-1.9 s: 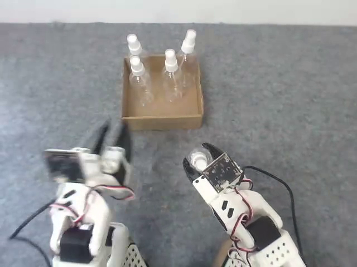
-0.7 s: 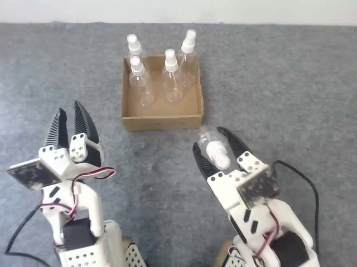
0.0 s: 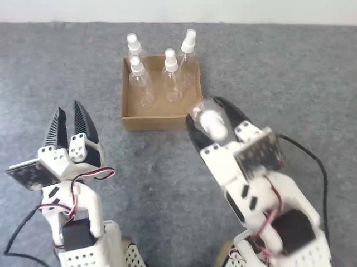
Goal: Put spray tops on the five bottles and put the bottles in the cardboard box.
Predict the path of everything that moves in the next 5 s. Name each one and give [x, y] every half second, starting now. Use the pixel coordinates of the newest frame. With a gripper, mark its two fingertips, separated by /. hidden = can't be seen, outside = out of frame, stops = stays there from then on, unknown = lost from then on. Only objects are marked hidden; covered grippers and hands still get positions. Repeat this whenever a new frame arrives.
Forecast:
clear spray bottle: [208, 118] [192, 100] [188, 91] [184, 95] [182, 97] [182, 98] [183, 97] [184, 96] [186, 95] [189, 95] [190, 96]
right gripper: [187, 115]/[213, 98] [172, 98]/[196, 82] [173, 87]/[196, 76] [170, 91]/[193, 82] [168, 94]/[192, 85] [168, 94]/[192, 87] [169, 93]/[193, 87] [170, 92]/[194, 87] [172, 90]/[196, 87] [175, 89]/[198, 88] [176, 88]/[199, 88]

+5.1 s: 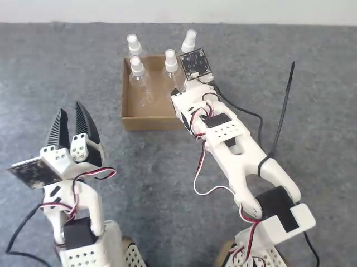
left gripper: [61, 108]/[77, 101] [61, 108]/[77, 101] [61, 108]/[77, 101] [61, 108]/[77, 101] [61, 108]/[77, 101] [61, 108]/[77, 101] [63, 108]/[79, 101] [74, 107]/[91, 101] [90, 106]/[107, 102] stops
right gripper: [176, 88]/[200, 88] [177, 93]/[200, 92] [176, 98]/[199, 96] [175, 102]/[198, 100] [176, 109]/[196, 105] [180, 116]/[192, 112] [180, 115]/[190, 112] [187, 112]/[195, 108] [189, 108]/[196, 105] [192, 107]/[200, 103] [211, 105]/[219, 101]

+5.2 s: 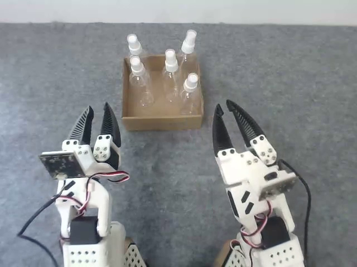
left gripper: [90, 106]/[107, 102] [90, 106]/[107, 102] [90, 106]/[107, 102] [90, 106]/[107, 102] [90, 106]/[107, 102] [91, 108]/[107, 105] [93, 115]/[109, 112] [100, 126]/[115, 125] [106, 140]/[121, 140] [113, 154]/[128, 155] [119, 169]/[134, 170]
right gripper: [219, 103]/[227, 100] [240, 97]/[249, 93] [261, 94]/[271, 93] [256, 110]/[264, 110] [250, 127]/[258, 127] [247, 148]/[254, 149] [245, 163]/[253, 163] [244, 176]/[253, 176] [248, 179]/[256, 179] [252, 181]/[260, 182] [255, 184]/[264, 185]

